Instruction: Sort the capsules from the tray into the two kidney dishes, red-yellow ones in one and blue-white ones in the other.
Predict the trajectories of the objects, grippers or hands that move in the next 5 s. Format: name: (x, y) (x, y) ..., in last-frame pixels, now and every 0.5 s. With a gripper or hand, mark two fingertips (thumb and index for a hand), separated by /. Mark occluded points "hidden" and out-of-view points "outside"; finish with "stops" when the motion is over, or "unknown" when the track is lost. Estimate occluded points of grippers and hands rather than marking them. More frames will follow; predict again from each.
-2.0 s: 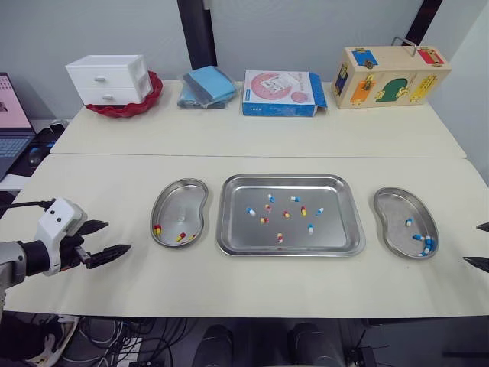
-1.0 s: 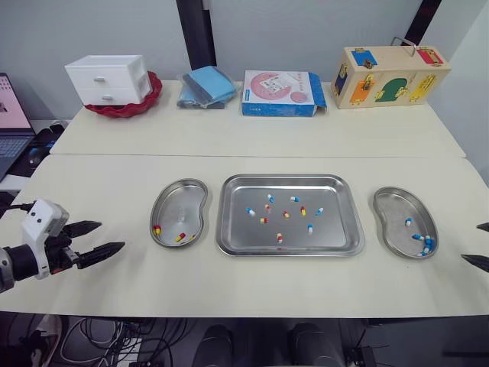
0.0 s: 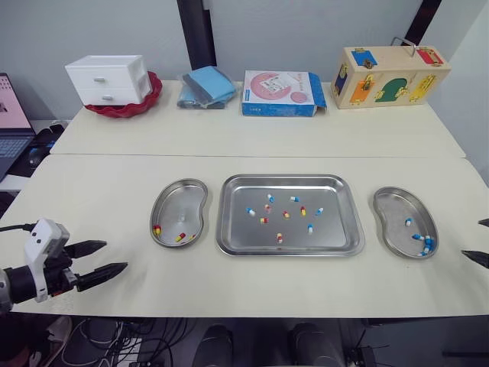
blue-white capsule: (251, 212) (251, 212) (252, 212) (252, 212) (253, 211) (255, 211) (254, 212) (263, 210) (291, 206) (353, 210) (398, 222)
left gripper: (107, 243)/(128, 264) (122, 245)/(142, 271) (166, 255)/(184, 286) (187, 246)/(209, 278) (201, 241)/(226, 272) (204, 240)/(229, 271) (205, 241)/(230, 271) (208, 241)/(231, 273) (217, 243)/(234, 280) (229, 242)/(241, 285) (238, 237)/(249, 282)
right gripper: (478, 222)/(461, 251) (478, 230)/(461, 259) (467, 241)/(451, 271) (408, 242)/(397, 280) (340, 232)/(332, 264) (276, 209)/(268, 225) (252, 204)/(245, 214) (263, 207)/(259, 214) (290, 204)/(288, 209) (352, 209)/(351, 213) (414, 214)/(404, 220)

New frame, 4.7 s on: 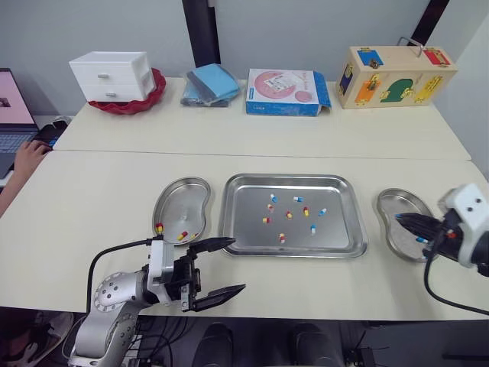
blue-white capsule: (399, 216) (397, 225) (395, 231) (395, 227) (396, 228) (396, 228) (396, 228) (397, 228) (394, 227) stops
red-yellow capsule: (267, 220) (267, 220) (267, 220) (267, 220) (268, 220) (268, 220) (268, 220) (268, 220) (267, 220) (267, 220) (254, 214)
left gripper: (236, 240)/(246, 285) (239, 235)/(250, 280) (223, 233)/(237, 273) (146, 246)/(169, 272) (120, 263)/(144, 286) (167, 238)/(186, 266) (215, 212)/(228, 245) (259, 200)/(265, 221) (262, 209)/(267, 230) (268, 213)/(271, 230) (255, 209)/(257, 219)
right gripper: (397, 215)/(396, 219) (425, 213)/(410, 222) (449, 215)/(422, 231) (451, 237)/(428, 263) (447, 256)/(431, 287) (399, 245)/(383, 278) (350, 234)/(335, 270) (342, 236)/(325, 270) (342, 239)/(323, 271) (342, 242)/(323, 274) (339, 242)/(321, 277)

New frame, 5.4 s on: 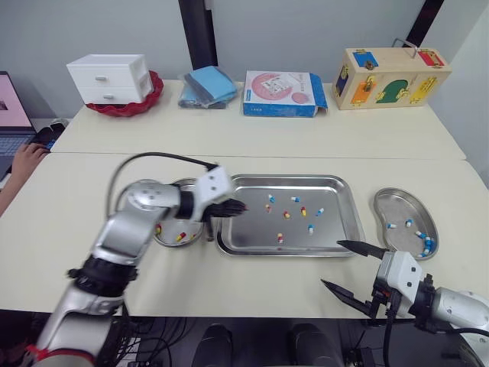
red-yellow capsule: (244, 209) (199, 212) (190, 215) (194, 214) (193, 215) (193, 215) (193, 215) hidden hidden hidden hidden
left gripper: (245, 205)/(246, 210) (193, 195)/(200, 203) (165, 193)/(186, 213) (118, 239)/(144, 259) (105, 258)/(131, 277) (120, 261)/(143, 281) (140, 258)/(160, 282) (186, 230)/(205, 257) (244, 196)/(261, 216) (263, 190)/(279, 205) (264, 200)/(276, 212)
right gripper: (336, 242)/(320, 279) (310, 232)/(297, 272) (313, 226)/(301, 265) (402, 241)/(384, 274) (442, 258)/(425, 286) (433, 258)/(416, 290) (366, 248)/(345, 281) (356, 248)/(335, 279) (354, 244)/(331, 273) (349, 239)/(325, 267) (346, 238)/(321, 265)

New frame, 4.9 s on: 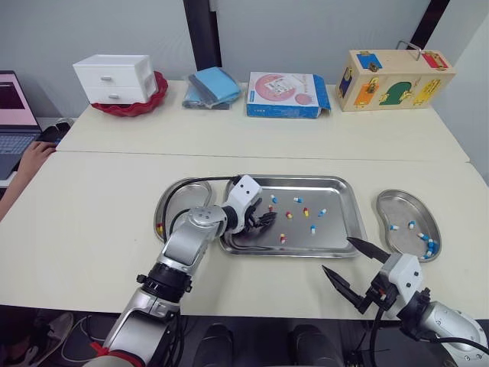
red-yellow capsule: (270, 208) (271, 208) (256, 193) (233, 202) (210, 211) (201, 215) stops
left gripper: (262, 199)/(277, 213) (270, 203)/(275, 208) (254, 189)/(260, 194) (220, 190)/(234, 201) (186, 191)/(208, 207) (156, 205)/(182, 223) (116, 239)/(142, 255) (107, 253)/(133, 271) (121, 255)/(143, 277) (134, 256)/(153, 282) (179, 253)/(192, 289)
right gripper: (346, 238)/(322, 265) (343, 237)/(319, 264) (342, 236)/(318, 265) (325, 233)/(306, 266) (308, 230)/(294, 267) (334, 232)/(320, 268) (413, 243)/(396, 274) (444, 247)/(426, 277) (443, 248)/(424, 278) (441, 248)/(423, 278) (440, 255)/(422, 287)
human hand: (31, 144)/(44, 141) (2, 143)/(9, 140) (11, 142)/(21, 135) (6, 142)/(14, 134) (2, 141)/(6, 134) (7, 142)/(13, 137) (24, 142)/(35, 138) (32, 142)/(45, 139) stops

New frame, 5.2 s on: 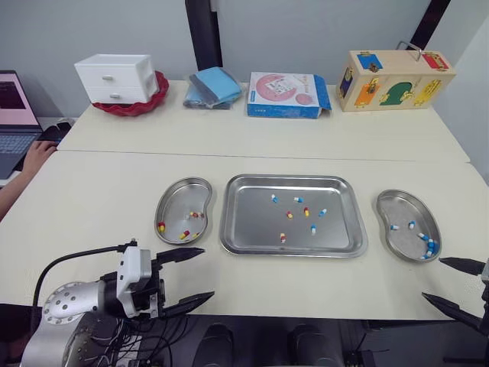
red-yellow capsule: (283, 238) (283, 238) (284, 238) (284, 238) (283, 238) (283, 238) (284, 236) (270, 220) (220, 209) (197, 217) (200, 223)
left gripper: (206, 251)/(215, 292) (180, 257)/(196, 287) (186, 251)/(202, 284) (225, 240)/(237, 268) (265, 229)/(273, 253) (280, 223)/(287, 244) (284, 226)/(289, 239) (273, 214)/(276, 223) (220, 204)/(224, 210) (181, 199)/(197, 212) (163, 198)/(188, 216)
right gripper: (439, 259)/(421, 293) (427, 248)/(408, 283) (364, 242)/(351, 278) (356, 243)/(343, 279) (348, 244)/(334, 280) (345, 245)/(330, 279) (344, 245)/(328, 280) (339, 243)/(323, 278) (315, 237)/(303, 276) (300, 233)/(291, 273) (306, 228)/(297, 267)

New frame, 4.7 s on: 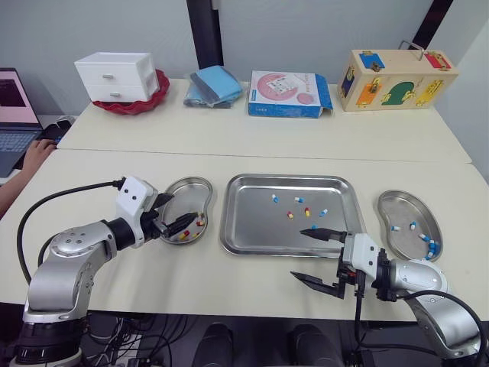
blue-white capsule: (275, 199) (275, 199) (275, 199) (275, 199) (274, 199) (273, 198) (273, 198) (274, 198) (273, 198) (321, 198) (407, 214)
left gripper: (175, 196)/(198, 214) (155, 200)/(182, 218) (96, 242)/(127, 254) (106, 255)/(136, 269) (168, 243)/(192, 271) (203, 237)/(224, 270) (212, 234)/(234, 266) (215, 234)/(237, 266) (215, 239)/(237, 271) (228, 244)/(239, 289) (234, 243)/(241, 292)
right gripper: (300, 232)/(290, 271) (311, 226)/(302, 264) (407, 236)/(387, 266) (440, 250)/(419, 276) (437, 268)/(420, 297) (374, 239)/(358, 270) (301, 202)/(289, 223) (277, 193)/(269, 205) (273, 195)/(269, 201) (320, 196)/(319, 200) (406, 212)/(405, 216)

